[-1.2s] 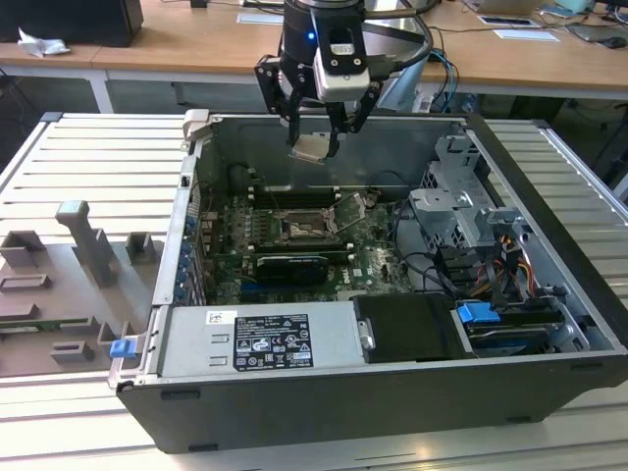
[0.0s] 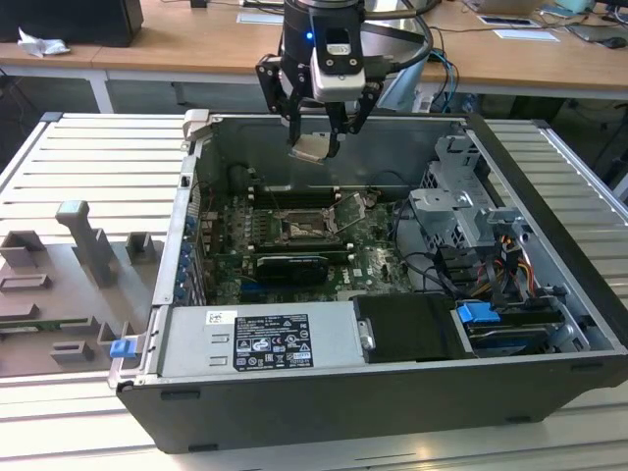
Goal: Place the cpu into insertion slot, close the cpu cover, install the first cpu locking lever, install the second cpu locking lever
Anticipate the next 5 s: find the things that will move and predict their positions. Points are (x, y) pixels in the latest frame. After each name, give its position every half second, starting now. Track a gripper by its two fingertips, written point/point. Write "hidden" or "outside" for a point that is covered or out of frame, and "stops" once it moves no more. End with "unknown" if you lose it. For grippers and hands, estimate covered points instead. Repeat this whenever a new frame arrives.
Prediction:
silver square CPU: (311, 149) (311, 149) (311, 149) (312, 151) (312, 153) (313, 156) (313, 161) (313, 163) (313, 167) (313, 172) (312, 175)
gripper: (331, 157)/(298, 148) (331, 158)/(298, 148) (331, 159)/(299, 148) (331, 161)/(301, 149) (332, 164)/(303, 150) (332, 168)/(305, 153) (331, 174)/(306, 158) (331, 177)/(308, 159) (329, 182)/(311, 162) (327, 186)/(313, 165) (326, 190)/(313, 169)

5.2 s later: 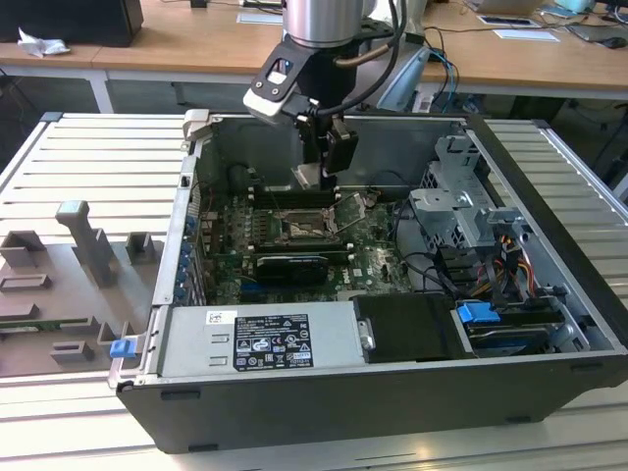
silver square CPU: (312, 176) (311, 178) (311, 181) (311, 183) (310, 188) (310, 193) (309, 197) (309, 199) (309, 202) (308, 206) (307, 211)
gripper: (326, 191)/(313, 170) (326, 194)/(312, 173) (325, 196)/(312, 175) (325, 198)/(312, 177) (322, 205)/(312, 183) (320, 209)/(313, 188) (319, 213)/(312, 192) (319, 216)/(314, 195) (317, 215)/(312, 194) (316, 219)/(312, 198) (314, 227)/(311, 206)

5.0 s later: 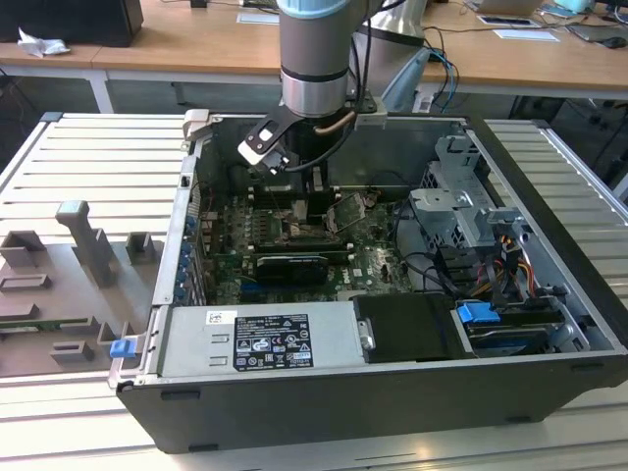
silver square CPU: (307, 211) (306, 214) (305, 218) (304, 219) stops
gripper: (314, 227)/(311, 206) (312, 231)/(308, 210) (311, 234)/(308, 214) (310, 236)/(307, 215) (311, 238)/(308, 217) (311, 237)/(308, 217) (310, 236)/(308, 215) (310, 238)/(308, 218) stops

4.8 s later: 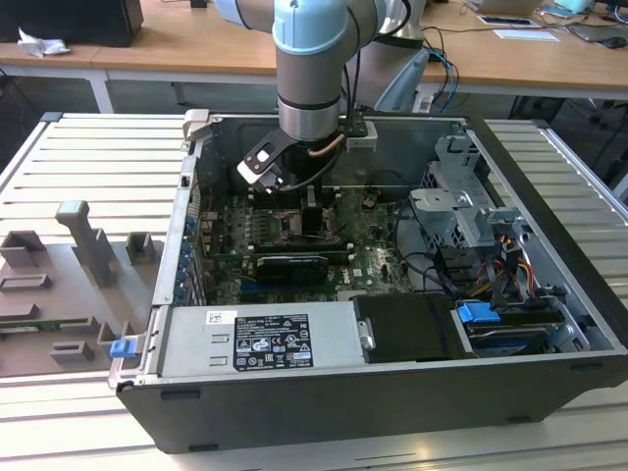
gripper: (310, 242)/(308, 216) (310, 241)/(308, 215) (310, 236)/(308, 217) (309, 229)/(308, 221) (309, 224)/(309, 224) (309, 223)/(309, 223) (309, 221)/(309, 221) (309, 220)/(309, 220) stops

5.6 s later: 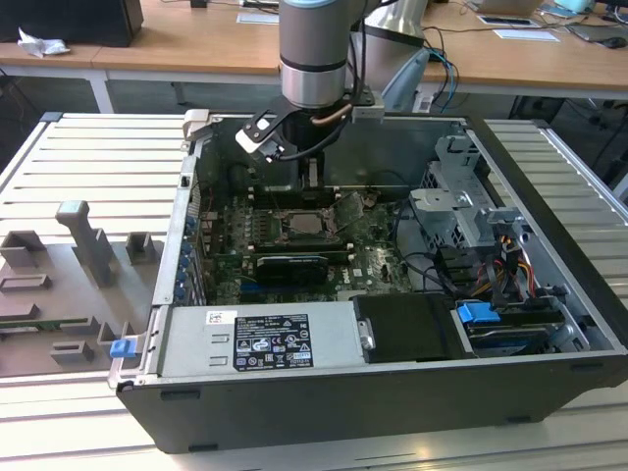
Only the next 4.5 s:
gripper: (309, 211)/(309, 210) (310, 206)/(310, 205) (310, 198)/(310, 198) (311, 191)/(311, 191) (311, 195)/(311, 195) (319, 198)/(319, 197) (332, 198)/(332, 198) (339, 200)/(339, 200) (349, 200)/(349, 199) (357, 201)/(357, 201)

